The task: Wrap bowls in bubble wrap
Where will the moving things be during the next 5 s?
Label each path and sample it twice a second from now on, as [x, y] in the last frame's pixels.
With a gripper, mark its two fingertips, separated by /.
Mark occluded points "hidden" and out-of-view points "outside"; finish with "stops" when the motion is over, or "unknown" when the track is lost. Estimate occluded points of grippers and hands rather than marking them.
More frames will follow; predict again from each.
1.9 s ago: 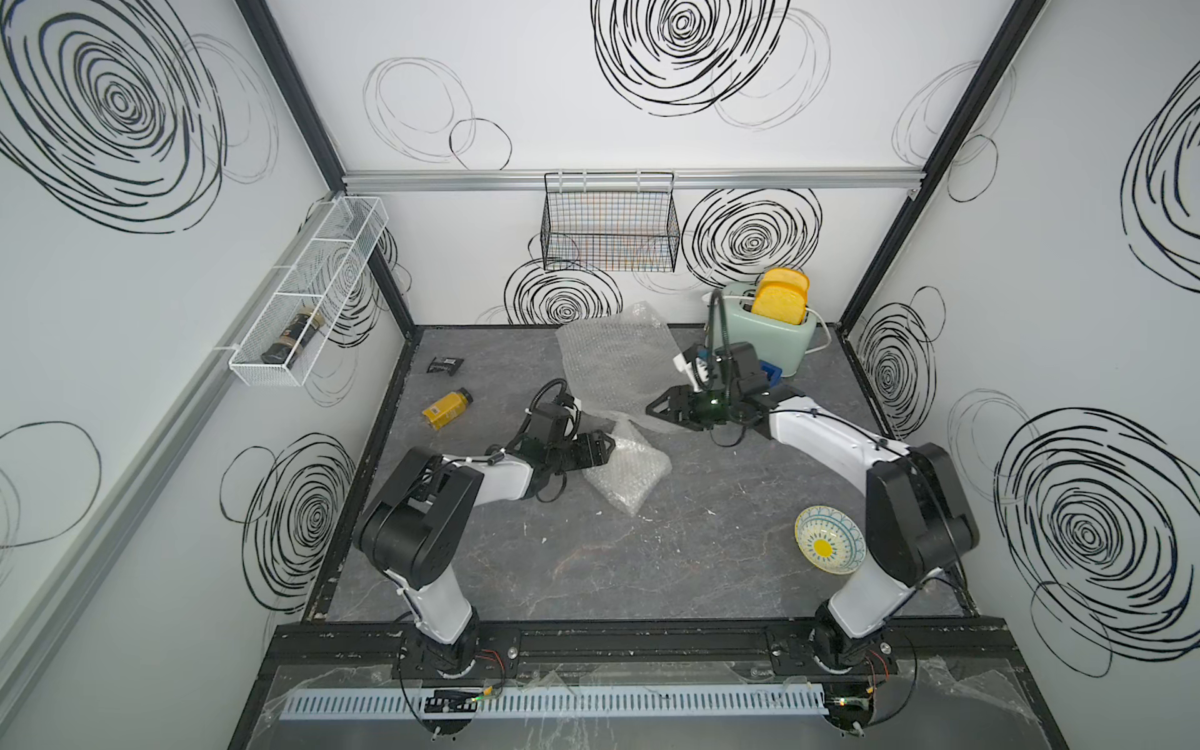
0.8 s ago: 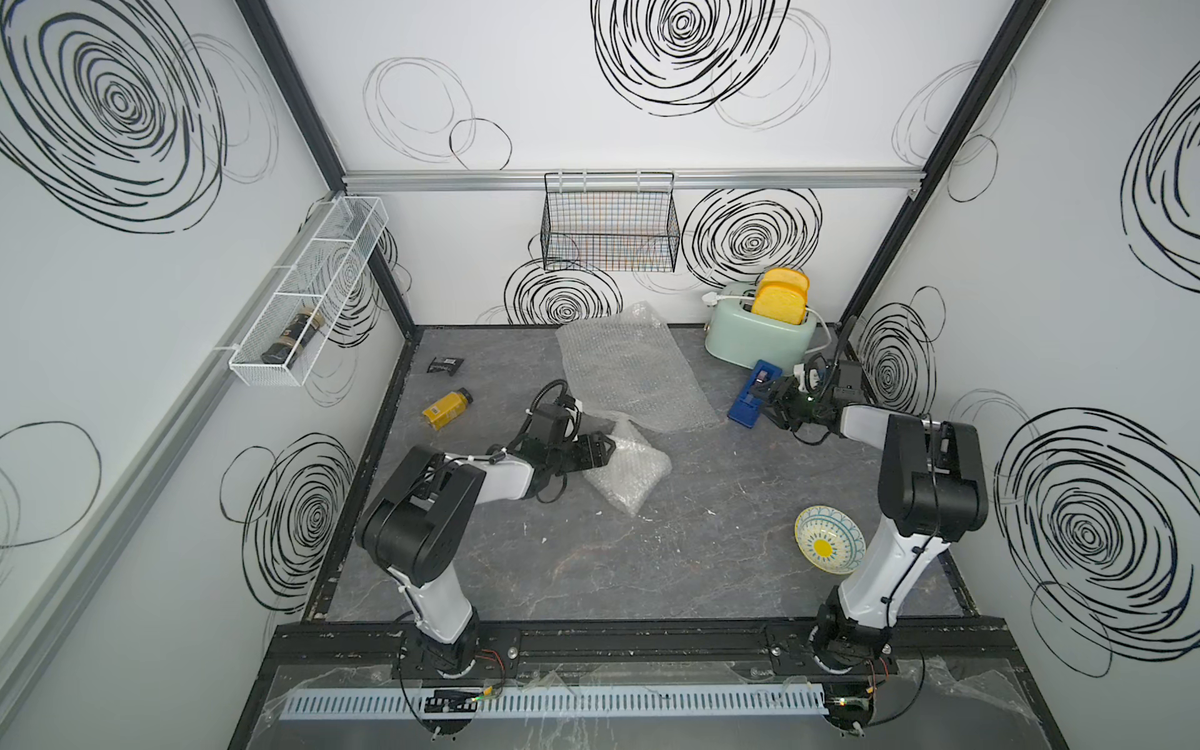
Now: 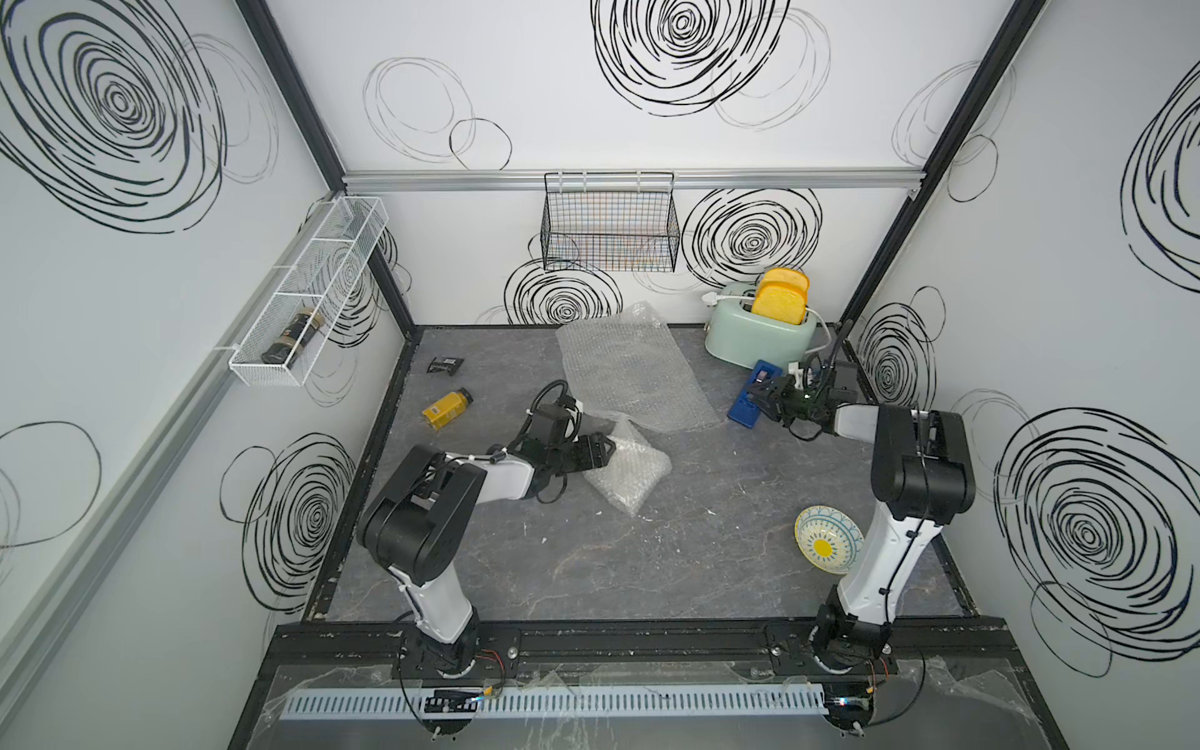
right gripper: [750, 390]/[754, 397] [748, 390]/[752, 396] [743, 385]/[747, 391] [740, 396]/[744, 402] [739, 419]/[743, 425] [741, 424]/[744, 429] [734, 434]/[737, 440] [682, 407]/[686, 413] [624, 435]/[628, 439] [619, 439]/[623, 444] [624, 450]/[628, 454]

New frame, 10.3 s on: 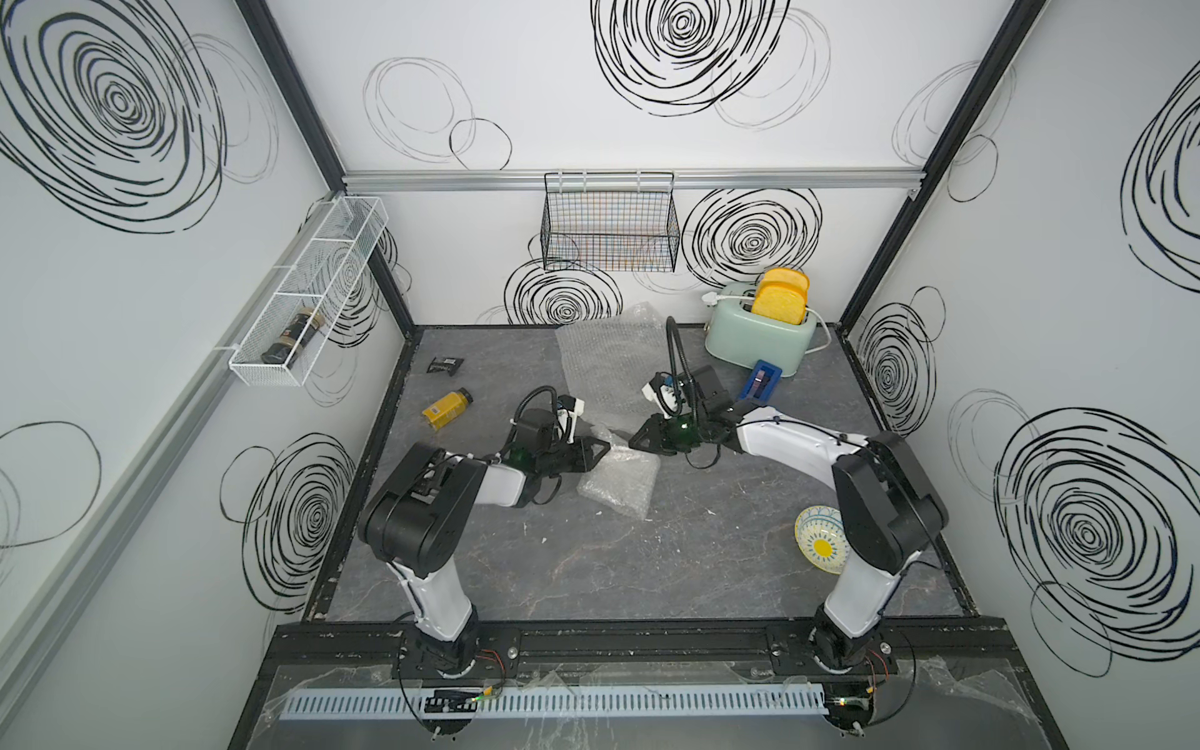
bubble-wrapped bundle: [621, 474] [576, 477] [532, 467] [497, 459] [497, 459] [493, 459] stops
clear bubble wrap sheet: [630, 371] [630, 371] [630, 371] [630, 371] [630, 372] [630, 393] [629, 464] [632, 489] stops
yellow patterned bowl: [829, 540] [829, 540] [829, 540] [829, 540] [829, 540] [829, 540] [829, 540] [829, 540] [829, 540] [823, 534] [760, 492]
left gripper: [611, 444]/[606, 452] [560, 450]/[559, 461] [509, 443]/[514, 460] [463, 436]/[475, 459] [451, 434]/[472, 458] [511, 435]/[524, 466] [560, 454]/[562, 487] [594, 474]/[589, 504] [600, 474]/[594, 504] [599, 474]/[594, 504] [585, 471]/[582, 501]
right gripper: [628, 441]/[634, 448] [652, 439]/[658, 446] [652, 443]/[658, 450] [651, 444]/[657, 452] [641, 433]/[647, 441] [626, 435]/[631, 441] [644, 497]/[648, 505] [754, 431]/[756, 454] [768, 485]/[764, 507] [767, 513]/[786, 532] [713, 478]/[732, 492]

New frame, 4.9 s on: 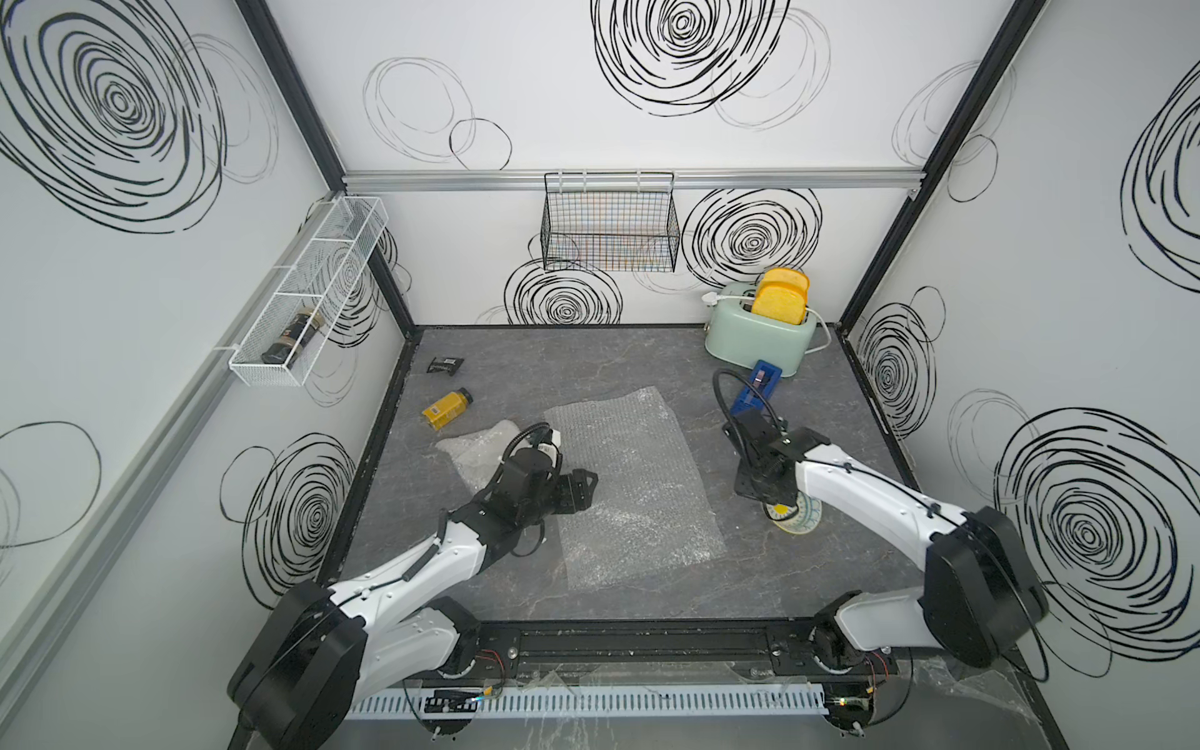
yellow patterned bowl: [791, 504] [636, 444] [628, 459] stops
left gripper: [596, 474]/[591, 504] [542, 459]/[547, 489] [540, 459]/[546, 491] [549, 459]/[551, 491] [559, 465]/[557, 495] [567, 469]/[562, 498] [573, 469]/[566, 497] [604, 480]/[594, 506] [621, 439]/[612, 464] [617, 444]/[613, 465] [609, 461]/[606, 482]
right gripper: [744, 486]/[763, 501] [589, 450]/[606, 459] [585, 474]/[602, 480] [598, 401]/[606, 427] [658, 377]/[656, 393] [661, 390]/[659, 402] [654, 401]/[657, 408] [643, 411]/[647, 416] [621, 453]/[625, 458] [619, 467]/[623, 471] [632, 431]/[637, 439]

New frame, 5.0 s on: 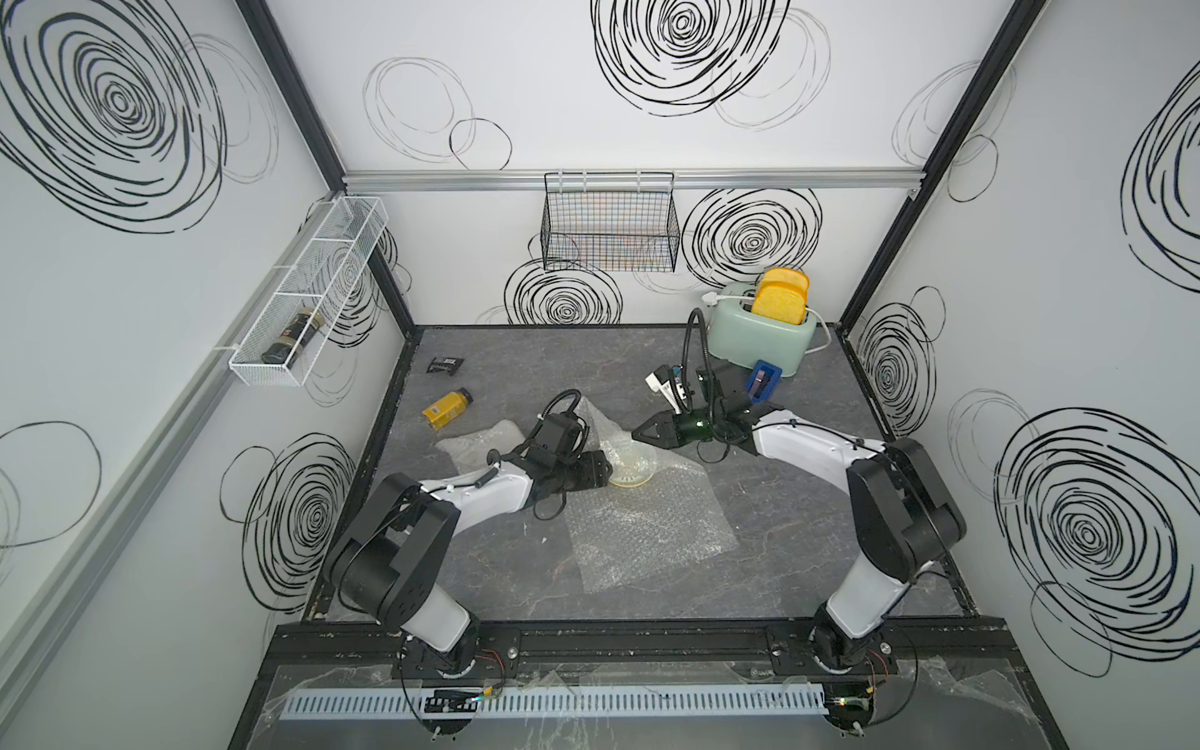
left gripper: [609, 461]/[606, 482] [579, 424]/[583, 448] [561, 403]/[566, 424] [568, 399]/[567, 416] [578, 407]/[571, 419] [588, 428]/[584, 434] [614, 450]/[609, 457] [630, 463]/[624, 471] [629, 463]/[623, 472] [621, 456]/[614, 473] [606, 446]/[602, 472]
right gripper: [632, 431]/[637, 439] [611, 467]/[617, 472] [612, 467]/[618, 472] [613, 467]/[619, 472] [613, 467]/[619, 472] [618, 463]/[623, 470] [627, 455]/[632, 466] [631, 450]/[636, 462] [628, 451]/[633, 459] stops

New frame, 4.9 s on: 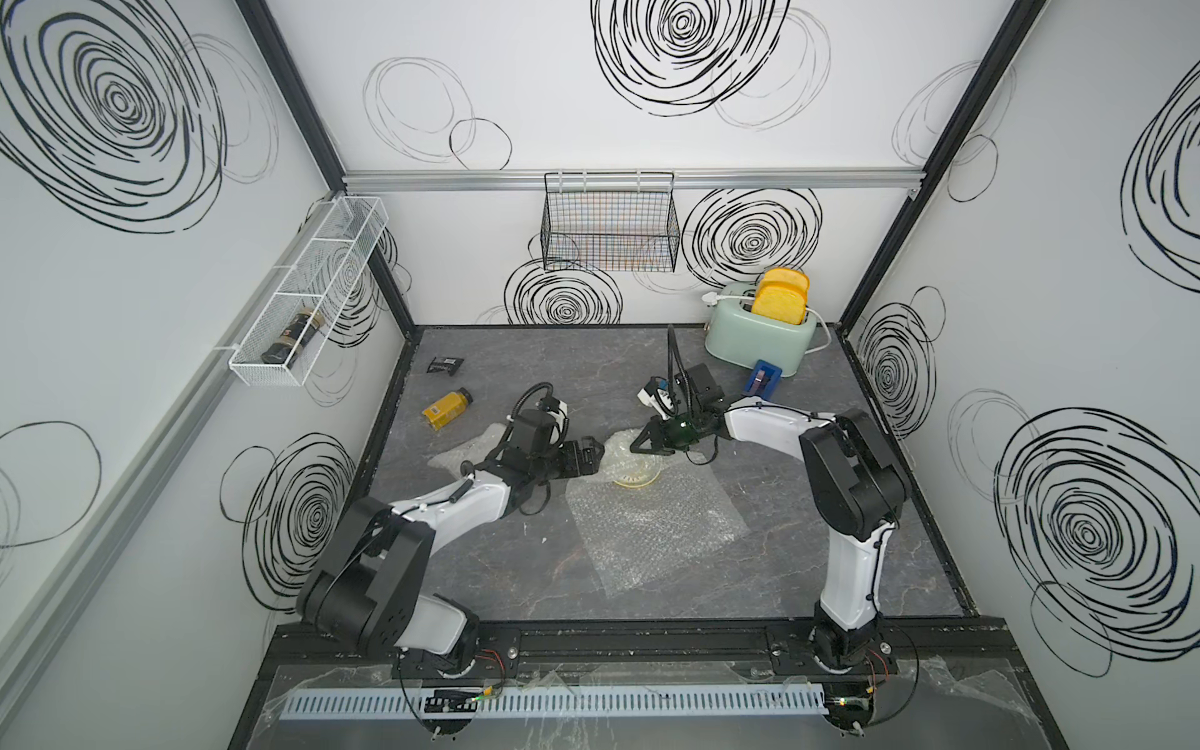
clear bubble wrap sheet: [651, 508] [651, 508] [651, 508] [651, 508] [651, 508] [651, 508] [651, 508] [651, 508] [655, 496] [658, 484] [657, 467]
left gripper: [602, 442]/[598, 469] [623, 461]/[617, 486] [624, 459]/[619, 486] [623, 454]/[617, 480] [627, 447]/[619, 469] [628, 448]/[623, 472] [626, 448]/[621, 472] [626, 448]/[621, 472] [626, 448]/[619, 472] [623, 448]/[613, 471] [619, 447]/[607, 472]
right gripper: [628, 446]/[634, 452] [628, 442]/[634, 448] [630, 433]/[636, 441] [626, 459]/[632, 465] [632, 452]/[638, 459] [639, 435]/[652, 446] [613, 579]/[647, 598] [587, 589]/[611, 606] [623, 539]/[639, 556] [643, 487]/[655, 501] [642, 439]/[659, 462]

